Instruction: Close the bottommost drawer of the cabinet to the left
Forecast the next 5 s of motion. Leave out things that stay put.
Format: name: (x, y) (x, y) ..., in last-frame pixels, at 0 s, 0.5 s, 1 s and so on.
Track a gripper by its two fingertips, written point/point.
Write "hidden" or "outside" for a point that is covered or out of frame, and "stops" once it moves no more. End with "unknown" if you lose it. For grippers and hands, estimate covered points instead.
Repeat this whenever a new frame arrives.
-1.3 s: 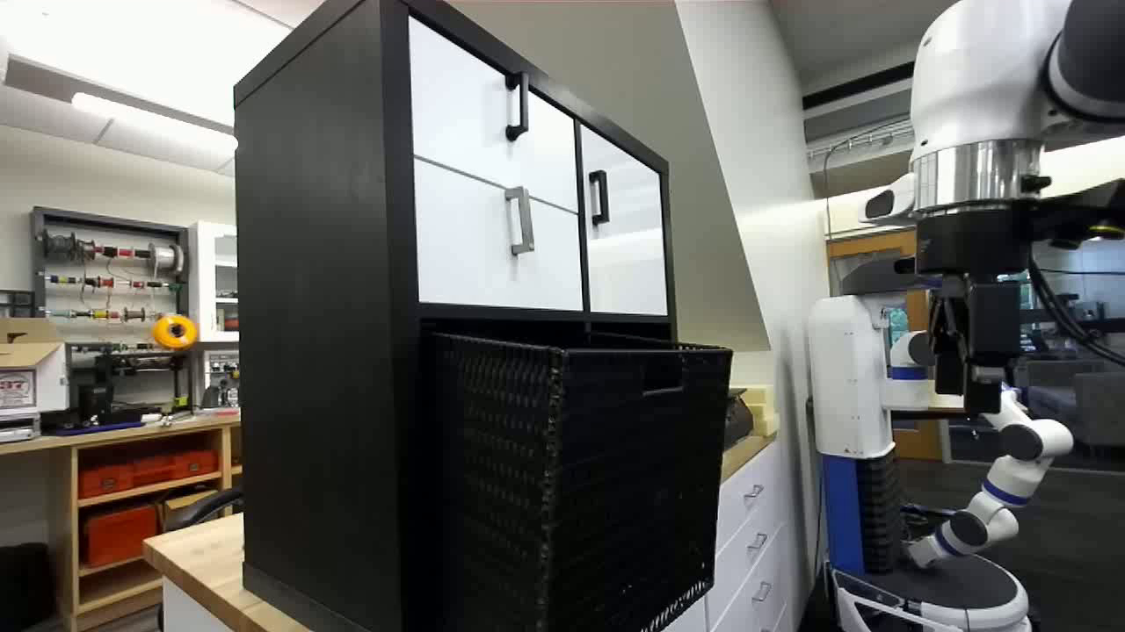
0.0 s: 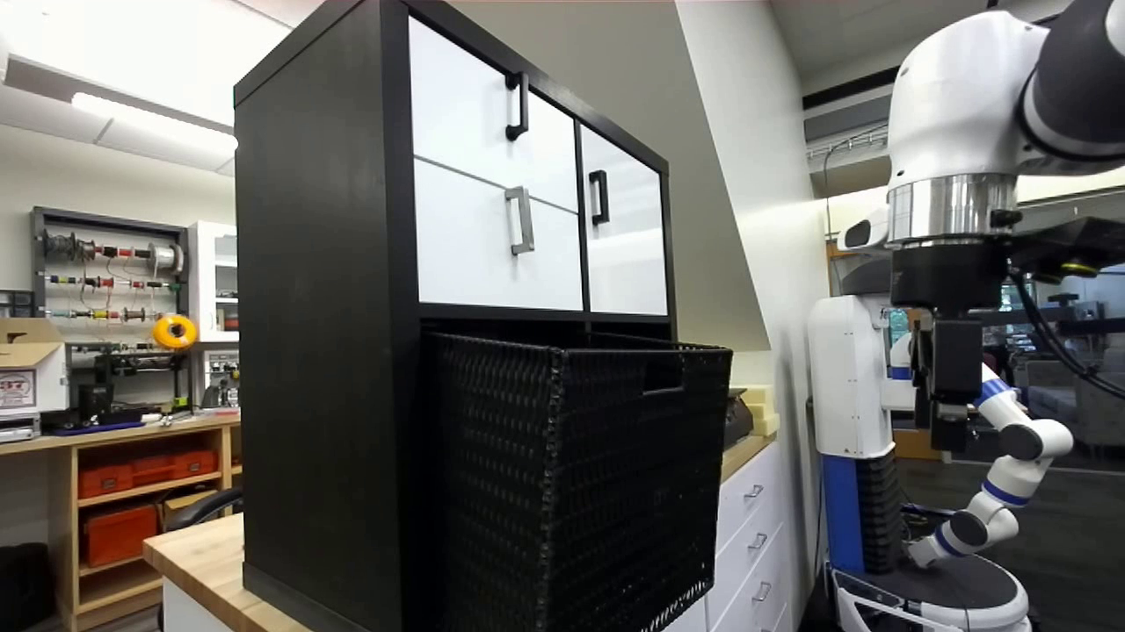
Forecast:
black woven basket drawer: (571, 488) (571, 488) (571, 488) (567, 485) (547, 476) (526, 472) (509, 467) (496, 464) stops
black robot gripper: (951, 453)/(946, 448) (854, 460)/(852, 456) (756, 467)/(757, 464) (668, 470)/(671, 469) (622, 463)/(627, 461) (587, 459)/(594, 458) (556, 458)/(563, 460) (532, 457)/(539, 459) (565, 459)/(572, 459) (613, 461)/(619, 461) (654, 463)/(659, 462)

